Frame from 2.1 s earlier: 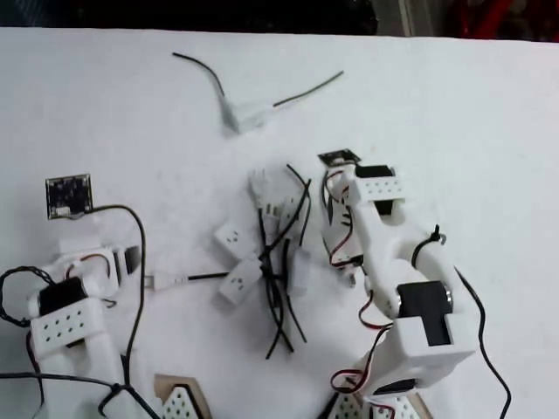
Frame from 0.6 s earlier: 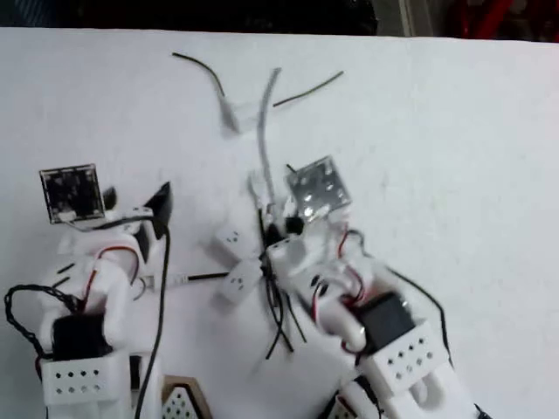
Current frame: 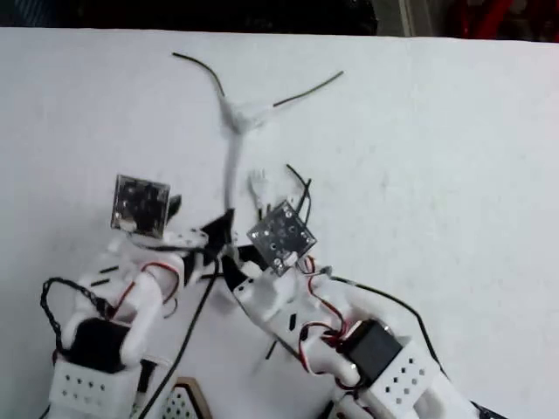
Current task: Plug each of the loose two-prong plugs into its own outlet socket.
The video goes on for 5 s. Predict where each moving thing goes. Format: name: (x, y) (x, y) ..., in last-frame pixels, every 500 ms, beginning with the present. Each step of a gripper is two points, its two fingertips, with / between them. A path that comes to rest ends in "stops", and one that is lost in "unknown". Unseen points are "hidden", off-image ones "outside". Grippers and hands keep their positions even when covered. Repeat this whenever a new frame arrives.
white plug with black cord 1: (231, 211) (274, 220) (336, 214) (400, 207) (441, 206) (444, 207) (444, 207) (428, 205) (415, 204) (402, 206) (353, 208)
white socket with black cord 1: (300, 244) (300, 244) (300, 244) (300, 244) (300, 244) hidden (262, 181) (218, 188) (199, 190) (189, 190) (185, 190)
left gripper: (180, 195)/(233, 209) (171, 210)/(226, 219) (174, 229)/(223, 248) (218, 239)/(260, 268) (277, 249)/(313, 281) (284, 252)/(309, 270) (242, 208)/(262, 223) (186, 211)/(210, 227) (159, 207)/(188, 222) (130, 198)/(168, 211) (91, 194)/(135, 199)
right gripper: (224, 255)/(237, 247) (242, 239)/(256, 232) (296, 212)/(309, 211) (359, 189)/(371, 192) (400, 179)/(411, 184) (403, 179)/(414, 184) (403, 179)/(414, 184) (385, 180)/(397, 184) (372, 181)/(383, 184) (361, 188)/(373, 190) (314, 203)/(326, 202)

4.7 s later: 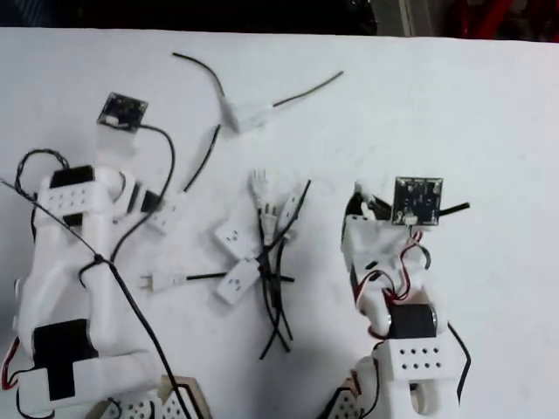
white plug with black cord 1: (397, 207) (323, 209) (245, 198) (176, 189) (156, 185) (152, 185) (151, 186) (149, 182) (154, 180) (160, 182) (221, 166)
white socket with black cord 1: (185, 190) (185, 190) (185, 190) (185, 190) (185, 190) (186, 191) (187, 191) (187, 190) (194, 191) (201, 192) (245, 152)
left gripper: (118, 195)/(160, 207) (73, 194)/(119, 194) (71, 229)/(115, 222) (67, 258)/(109, 245) (60, 263)/(100, 246) stops
right gripper: (356, 190)/(369, 193) (286, 212)/(298, 208) (226, 216)/(237, 210) (176, 219)/(186, 211) (165, 218)/(176, 209) (163, 220)/(173, 211) (163, 221)/(174, 212) (164, 218)/(175, 209) (170, 216)/(180, 207) (176, 216)/(186, 207) (217, 174)/(229, 167)

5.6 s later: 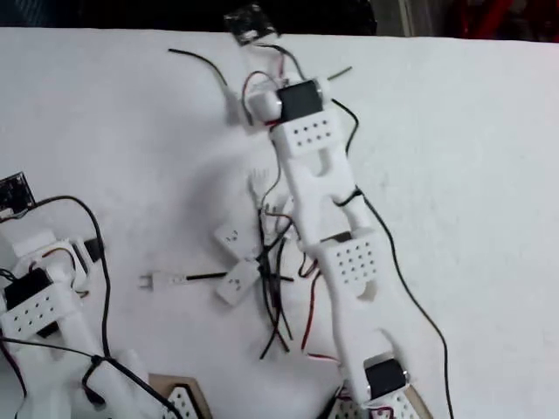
white plug with black cord 1: (295, 146) (304, 157) (313, 169) (321, 181) (325, 190) stops
white socket with black cord 1: (298, 103) (301, 110) (304, 118) (307, 125) stops
white plug with black cord 2: (270, 262) (270, 262) (270, 262) (270, 262) (270, 262) (270, 262) (273, 264) (288, 245) (313, 193) (347, 164) (373, 211)
white socket with black cord 2: (261, 257) (261, 257) (261, 257) (261, 257) (261, 257) (261, 257) (262, 257) (263, 255) (271, 257) (285, 267) (286, 267)
white socket with black cord 4: (285, 244) (285, 244) (285, 244) (285, 244) (285, 244) (286, 245) (291, 246) (297, 248) stops
right gripper: (266, 125)/(279, 120) (273, 135)/(288, 129) (279, 145)/(297, 139) (286, 155)/(306, 148) (255, 201)/(279, 193) (251, 217)/(276, 210) (257, 220)/(277, 214) (280, 203)/(294, 197) (320, 153)/(334, 153) (371, 132)/(383, 141) (397, 184)/(408, 193)

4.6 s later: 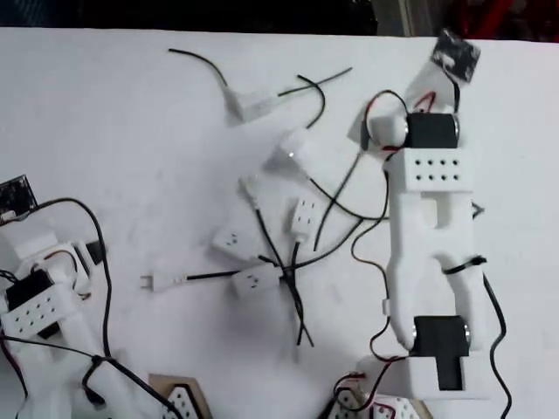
white plug with black cord 2: (356, 166) (377, 222) (374, 230) (372, 230) (373, 228) (381, 233) (387, 238) (384, 237) (369, 227) (354, 218) (349, 216)
right gripper: (384, 137)/(396, 147) (400, 196)/(411, 205) (406, 220)/(412, 207) (405, 224)/(408, 210) (409, 225)/(410, 211) (418, 236)/(421, 222) (423, 247)/(428, 233) (417, 252)/(424, 238) (395, 248)/(404, 236) (374, 245)/(384, 234) (367, 245)/(379, 234)

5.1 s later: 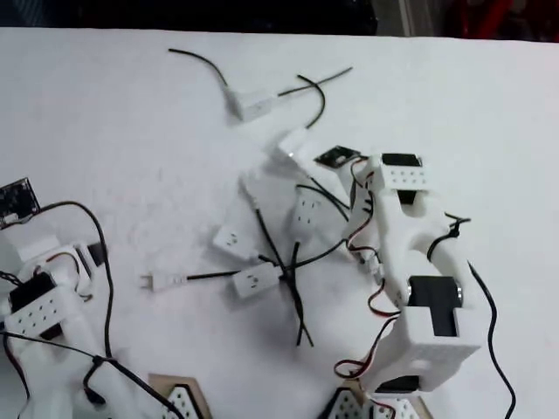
white plug with black cord 2: (348, 216) (350, 223) (352, 222) (353, 222) (348, 230) (348, 234) (350, 238) (345, 217) (343, 183) (389, 166) (436, 161)
left gripper: (64, 266)/(104, 251) (64, 266)/(104, 251) (64, 266)/(104, 251) (64, 266)/(104, 251) (64, 266)/(104, 251) (64, 266)/(104, 251) (64, 266)/(104, 251) (73, 254)/(114, 241) (126, 237)/(165, 250) (203, 251)/(230, 286) (246, 274)/(264, 314)
right gripper: (367, 245)/(378, 234) (363, 264)/(382, 246) (365, 265)/(383, 245) (366, 267)/(382, 246) (361, 271)/(377, 253) (363, 271)/(379, 257) (368, 271)/(381, 259) (369, 255)/(383, 244) (357, 228)/(372, 221) (383, 211)/(398, 210) (419, 205)/(433, 209)

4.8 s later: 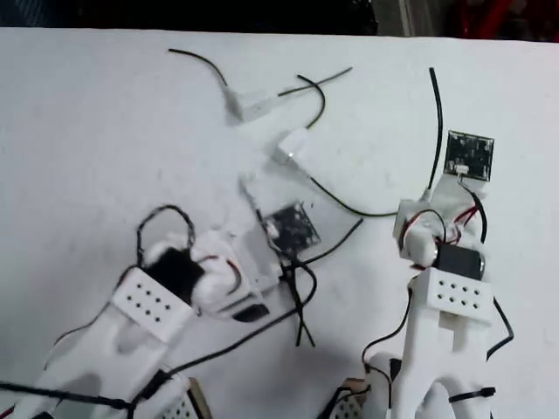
white plug with black cord 2: (434, 161) (438, 161) (438, 161) (438, 161) (438, 161) (437, 162) (423, 165) (376, 163) (261, 208) (193, 238) (194, 243)
white plug with black cord 3: (265, 230) (265, 230) (266, 219) (265, 209) (264, 202) stops
white socket with black cord 2: (286, 267) (286, 267) (283, 241) (278, 226) (275, 216) (276, 219) (271, 214) stops
white socket with black cord 3: (252, 258) (252, 258) (251, 232) (249, 219) (248, 209) stops
left gripper: (248, 271)/(266, 311) (244, 279)/(261, 318) (242, 242)/(265, 272) (240, 231)/(260, 257) (237, 224)/(256, 250) (227, 226)/(252, 262) (192, 200)/(226, 230) (168, 190)/(209, 217) (140, 194)/(187, 205) (145, 209)/(192, 219) (169, 225)/(213, 240)
right gripper: (418, 205)/(432, 209) (420, 205)/(435, 209) (420, 205)/(435, 209) (420, 205)/(435, 209) (420, 205)/(435, 209) (419, 206)/(434, 209) (407, 208)/(422, 211) (366, 211)/(381, 211) (273, 248)/(286, 242) (216, 271)/(228, 261) (213, 269)/(226, 260)

